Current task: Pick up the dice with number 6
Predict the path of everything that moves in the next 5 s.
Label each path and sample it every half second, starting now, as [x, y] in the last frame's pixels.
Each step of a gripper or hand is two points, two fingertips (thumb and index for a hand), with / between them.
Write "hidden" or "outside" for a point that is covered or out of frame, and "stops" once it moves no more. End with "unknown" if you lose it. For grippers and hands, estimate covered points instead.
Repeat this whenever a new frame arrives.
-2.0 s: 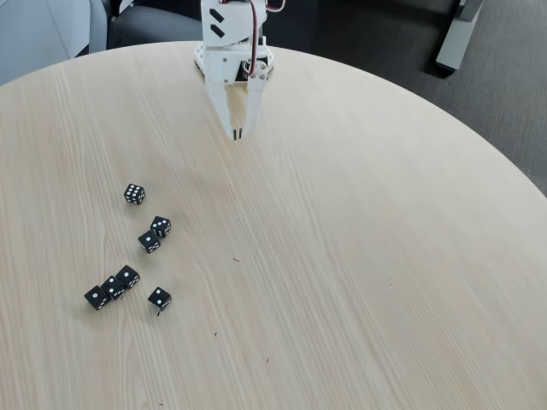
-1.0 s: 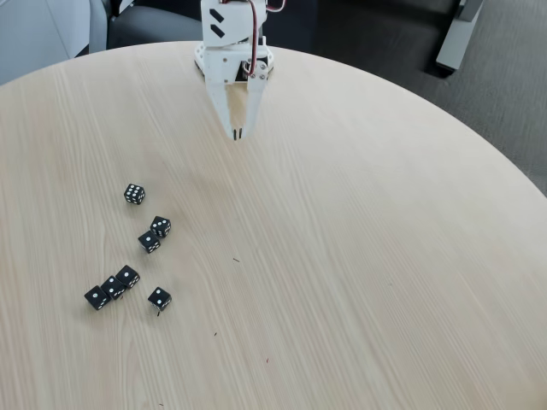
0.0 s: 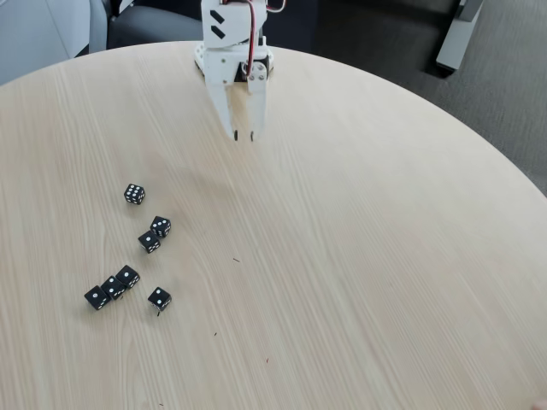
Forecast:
white robot gripper: [236, 139]/[252, 140] [236, 170]/[264, 178] [237, 191]/[271, 204] [187, 188]/[209, 211] [161, 179]/[174, 208] [140, 171]/[148, 201] [138, 174]/[146, 203] [136, 181]/[141, 209] [129, 177]/[131, 205] [120, 172]/[120, 198] [135, 180]/[140, 207]
human hand: outside outside [496, 408]/[484, 399] [509, 408]/[491, 401] [530, 405]/[507, 376] [533, 398]/[515, 362] [524, 377]/[509, 344] [521, 369]/[509, 335] [521, 366]/[513, 333] [515, 378]/[501, 347] [510, 384]/[495, 355]

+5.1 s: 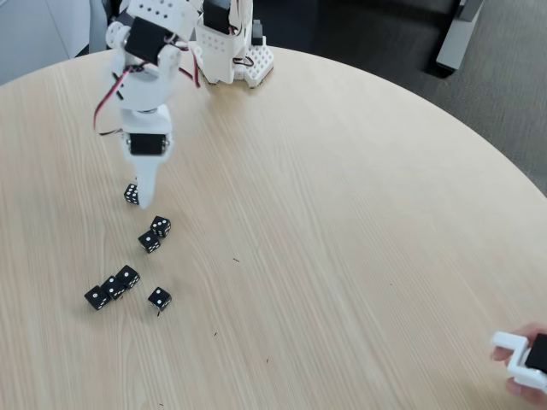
black die with six pips on top: [134, 194] [133, 192] [132, 191] [131, 188] [129, 184] [128, 181] [126, 178] [124, 175] [146, 166] [209, 143] [272, 123]
white robot gripper: [138, 181]/[144, 208] [136, 181]/[140, 206] [134, 181]/[136, 205] [125, 177]/[124, 196] [124, 175]/[122, 193] [122, 174]/[123, 190] [120, 173]/[125, 188] [118, 172]/[128, 185] [137, 166]/[154, 175] [197, 145]/[220, 148] [260, 127]/[284, 124]
human hand: [509, 385]/[493, 356] [515, 378]/[506, 348] [520, 371]/[520, 341] [522, 373]/[519, 345] [521, 380]/[512, 355] [524, 387]/[513, 360] [526, 394]/[516, 363] [529, 400]/[519, 367] outside outside outside

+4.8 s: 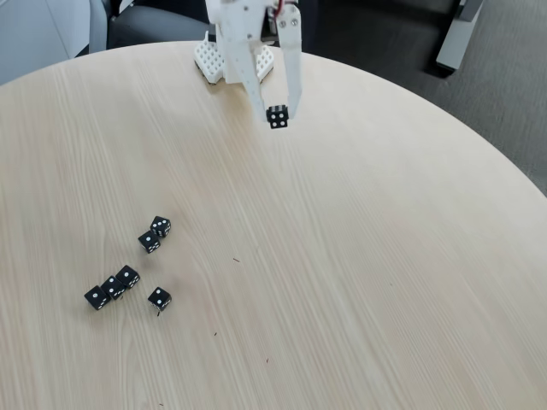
black die with six pips on top: [278, 117] [262, 132] [257, 137] [250, 137] [247, 138] [235, 138] [227, 138] stops
white robot gripper: [265, 120]/[291, 117] [252, 136]/[273, 135] [248, 140]/[268, 139] [241, 141]/[261, 140] [238, 142]/[258, 141] [226, 141]/[245, 141] [217, 141]/[237, 141] stops

